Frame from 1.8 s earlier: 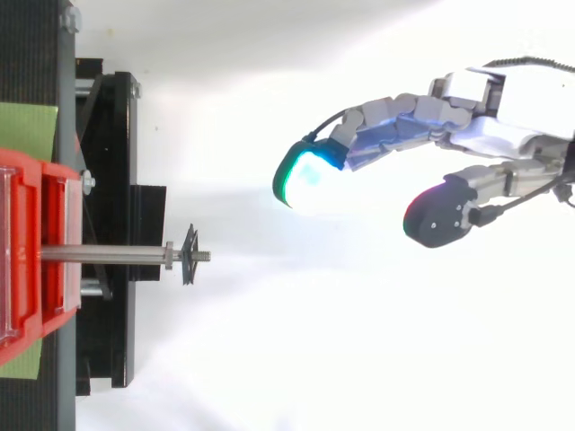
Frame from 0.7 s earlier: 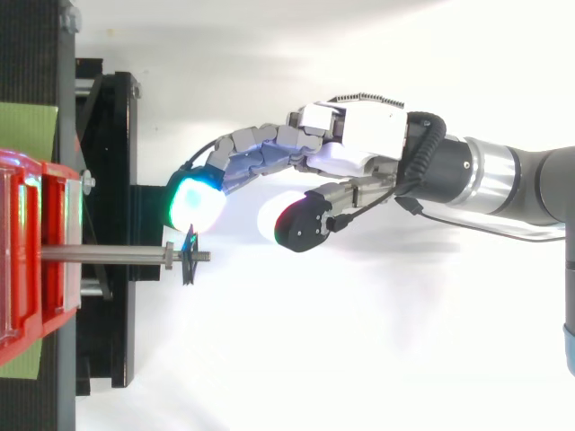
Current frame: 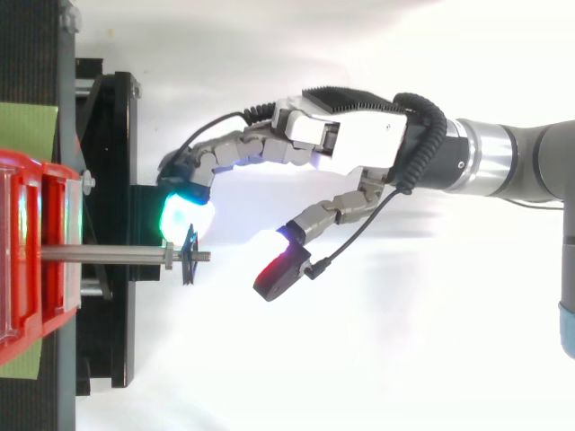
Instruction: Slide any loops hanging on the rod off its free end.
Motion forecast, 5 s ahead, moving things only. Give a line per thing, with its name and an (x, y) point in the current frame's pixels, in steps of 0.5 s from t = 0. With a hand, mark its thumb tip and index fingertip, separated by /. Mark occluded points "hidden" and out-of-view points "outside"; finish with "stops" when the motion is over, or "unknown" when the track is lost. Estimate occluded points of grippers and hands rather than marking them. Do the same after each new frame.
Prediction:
black rectangular loop: (187, 256) (187, 256) (187, 256) (187, 256) (187, 256) (189, 257) (187, 255) (185, 247) (186, 238) (200, 231) (217, 219)
black rectangular loop: (190, 255) (190, 255) (190, 255) (190, 255) (190, 255) (192, 256) (191, 255) (189, 246) (190, 237) (204, 228) (222, 213)
black rectangular loop: (192, 255) (192, 255) (192, 255) (192, 255) (192, 255) (195, 256) (194, 254) (194, 245) (195, 235) (208, 225) (227, 208)
steel rod with threaded tip: (126, 255) (126, 255) (126, 255) (126, 255) (126, 255) (126, 255) (126, 255) (124, 254) (122, 252) (127, 245) (128, 243)
robot hand with glowing fingertips: (248, 279)/(181, 241) (232, 273)/(164, 226) (223, 280)/(153, 234) (217, 283)/(150, 239) (214, 281)/(155, 242) (212, 290)/(163, 257) (201, 279)/(169, 267) (202, 266)/(172, 260) (206, 255)/(176, 251) (214, 246)/(191, 243) (236, 231)/(217, 228)

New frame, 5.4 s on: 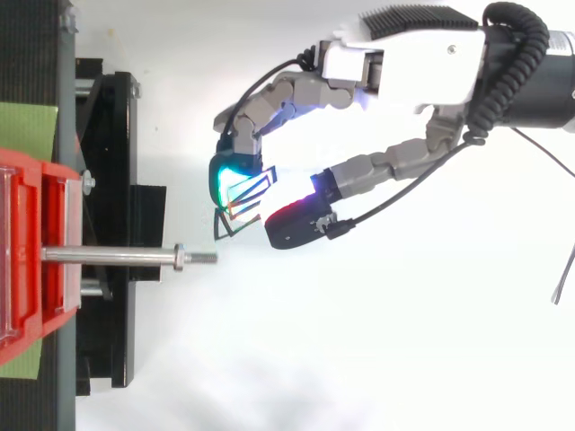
black rectangular loop: (239, 213) (261, 211) (273, 201) (279, 202) (283, 201) (286, 199) (282, 201) (278, 206) (279, 211) (285, 216) (279, 218)
black rectangular loop: (246, 204) (268, 202) (289, 207) (294, 211) (298, 215) (301, 218) (307, 222) (308, 224) (304, 224) (317, 217) (321, 226)
black rectangular loop: (252, 194) (274, 192) (300, 193) (301, 197) (304, 203) (306, 209) (309, 213) (310, 212) (309, 208) (312, 206) (316, 212)
robot hand with glowing fingertips: (261, 221)/(245, 216) (284, 221)/(269, 217) (300, 219)/(282, 206) (305, 226)/(292, 214) (307, 229)/(295, 216) (310, 232)/(299, 219) (307, 230)/(300, 221) stops

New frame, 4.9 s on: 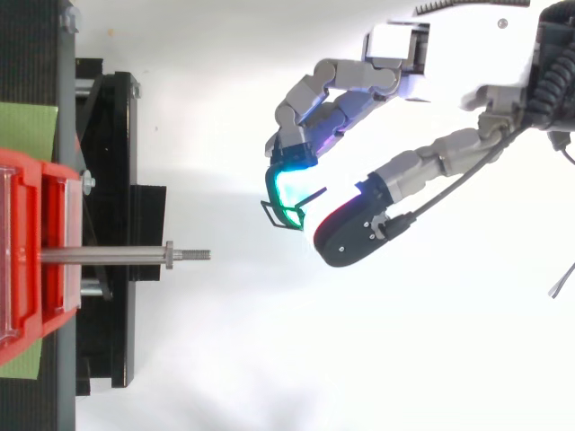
black rectangular loop: (283, 215) (270, 226) (270, 232) stops
black rectangular loop: (318, 219) (329, 244) (312, 234) (304, 236) (298, 242) (297, 271) (285, 275) stops
black rectangular loop: (312, 206) (326, 228) (314, 226) (311, 229) (308, 231) (313, 244) (305, 232) (307, 231) (313, 230) (324, 233) (334, 236)
robot hand with glowing fingertips: (310, 238)/(299, 224) (297, 221)/(301, 224) (300, 230)/(298, 223) (306, 241)/(296, 224) (310, 248)/(295, 228) (307, 253)/(295, 234) (293, 232)/(295, 235) (295, 234)/(297, 235) (303, 234)/(303, 235) (318, 240)/(311, 238) (333, 246)/(319, 242)

